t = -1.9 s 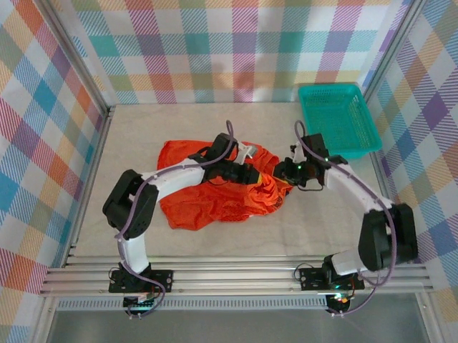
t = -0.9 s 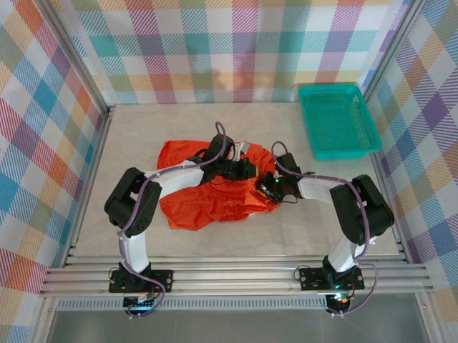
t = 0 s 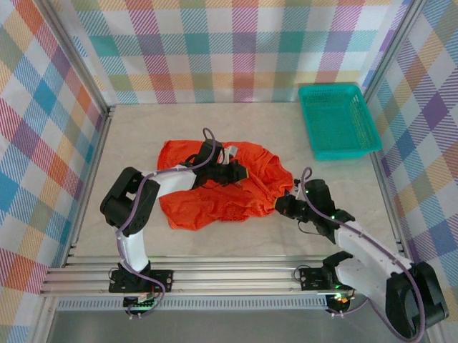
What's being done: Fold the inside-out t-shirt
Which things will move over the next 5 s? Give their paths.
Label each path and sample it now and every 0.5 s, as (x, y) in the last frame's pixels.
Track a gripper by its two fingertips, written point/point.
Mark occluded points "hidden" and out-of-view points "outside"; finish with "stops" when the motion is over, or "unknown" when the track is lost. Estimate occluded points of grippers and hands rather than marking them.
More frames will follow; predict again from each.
robot's left gripper: (247, 175)/(247, 175) (252, 174)/(252, 174) (253, 174)/(253, 174) (250, 173)/(251, 173) (248, 171)/(251, 170) (247, 175)/(255, 175) (246, 176)/(254, 177) (241, 183)/(249, 184) (231, 179)/(238, 178) (209, 182)/(215, 178) (203, 181)/(209, 178)
robot's right gripper: (274, 204)/(274, 204) (268, 182)/(271, 183) (251, 187)/(258, 190) (256, 181)/(256, 181) (266, 186)/(266, 186) (284, 197)/(284, 197) (270, 183)/(277, 186) (269, 193)/(277, 196) (272, 196)/(272, 196) (281, 156)/(281, 156) (279, 192)/(279, 192)

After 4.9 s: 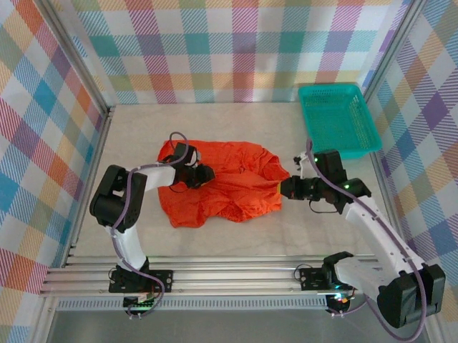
orange t-shirt: (220, 182) (228, 179) (230, 180) (230, 180) (230, 180) (234, 178) (235, 139) (229, 139) (236, 186) (238, 184) (229, 178)
robot's left gripper: (207, 181)/(213, 177) (196, 175)/(202, 173) (191, 188)/(203, 185) (178, 219)/(191, 214) (185, 217)/(192, 212) (185, 205)/(185, 205) (145, 106)/(145, 106) (78, 83)/(79, 83) (152, 87)/(153, 87) (170, 136)/(184, 132) (206, 165)/(221, 162)
robot's right gripper: (279, 188)/(279, 188) (290, 149)/(290, 149) (296, 156)/(296, 156) (301, 156)/(301, 156) (301, 156)/(301, 156) (302, 156)/(302, 156) (327, 94)/(327, 94) (357, 86)/(357, 86) (318, 85)/(318, 85) (268, 112)/(278, 116) (267, 158)/(281, 160)

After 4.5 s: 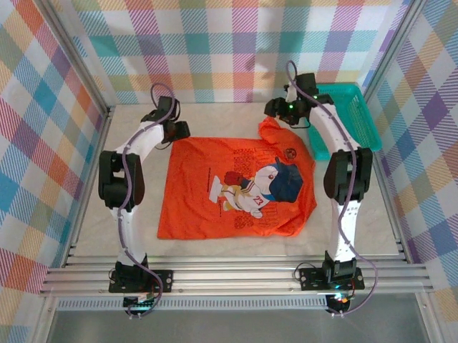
orange t-shirt: (238, 184) (229, 178) (221, 173) (215, 168) (215, 167) (215, 167) (214, 166) (213, 165) (215, 166) (213, 166) (211, 165)
robot's left gripper: (170, 136)/(184, 132) (207, 166)/(222, 164) (190, 185)/(201, 178) (168, 175)/(179, 167) (235, 182)/(250, 186) (248, 197)/(257, 204) (250, 187)/(250, 187) (242, 184)/(244, 185) (240, 185)/(246, 187) (239, 200)/(249, 216) (244, 175)/(255, 190)
robot's right gripper: (267, 112)/(278, 116) (267, 159)/(281, 162) (274, 200)/(288, 204) (264, 173)/(278, 176) (280, 195)/(290, 199) (281, 196)/(290, 201) (272, 197)/(277, 200) (279, 190)/(279, 190) (284, 203)/(284, 204) (269, 154)/(269, 154) (266, 154)/(267, 154)

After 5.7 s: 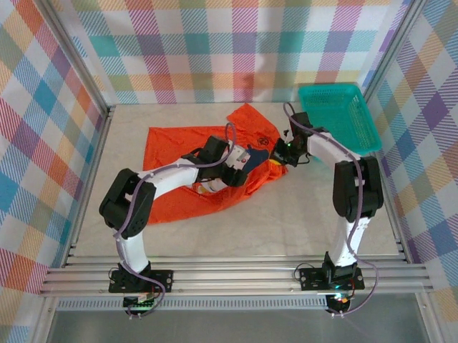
robot's left gripper: (234, 170)/(245, 178) (207, 164)/(223, 165) (226, 185)/(239, 187) (230, 193)/(234, 194) (227, 191)/(227, 191) (236, 195)/(236, 195) (239, 194)/(239, 194) (240, 196)/(240, 196) stops
robot's right gripper: (271, 159)/(272, 160) (259, 175)/(266, 178) (252, 182)/(259, 186) (254, 183)/(254, 183) (281, 193)/(281, 193) (272, 163)/(273, 164) (270, 177)/(275, 180) (252, 184)/(260, 187) (250, 185)/(256, 188) (255, 187)/(255, 187) (277, 156)/(277, 156)

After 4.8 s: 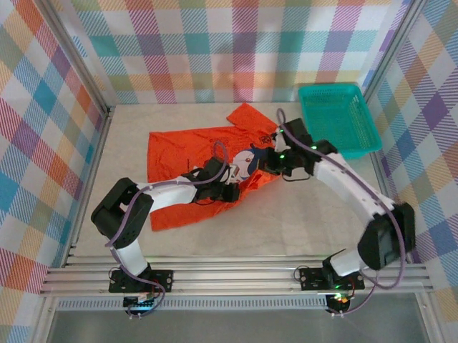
robot's left gripper: (238, 196)/(238, 196) (235, 200)/(237, 200) (236, 196)/(236, 197) (234, 201)/(234, 201) (233, 202)/(233, 202) (235, 200)/(235, 200) (229, 198)/(238, 200) (223, 177)/(229, 178) (231, 183)/(237, 182) (244, 189)/(253, 188) (255, 186)/(255, 186)
robot's right gripper: (260, 167)/(260, 167) (272, 169)/(275, 170) (251, 197)/(256, 199) (254, 196)/(254, 196) (253, 183)/(253, 183) (258, 169)/(258, 169) (251, 174)/(260, 178) (242, 175)/(251, 179) (260, 189)/(260, 189) (269, 209)/(269, 209) (269, 207)/(269, 207)

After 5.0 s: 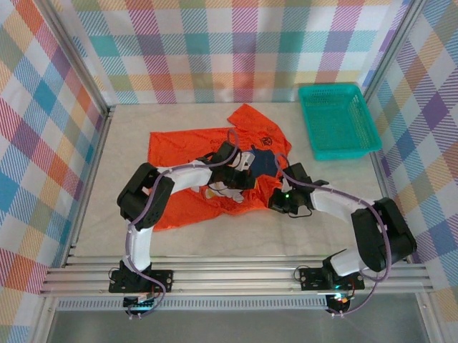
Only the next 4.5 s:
robot's left gripper: (255, 186)/(255, 186) (244, 177)/(244, 177) (251, 189)/(251, 189) (250, 189)/(250, 189) (249, 190)/(249, 190) (247, 190)/(249, 189) (216, 186)/(226, 183) (204, 179)/(214, 175) (178, 179)/(187, 173) (174, 174)/(187, 167)
robot's right gripper: (269, 207)/(269, 207) (272, 211)/(272, 211) (265, 193)/(267, 194) (255, 200)/(255, 200) (254, 190)/(261, 192) (253, 191)/(253, 191) (256, 184)/(256, 184) (279, 211)/(279, 211) (279, 201)/(280, 201) (277, 195)/(278, 196)

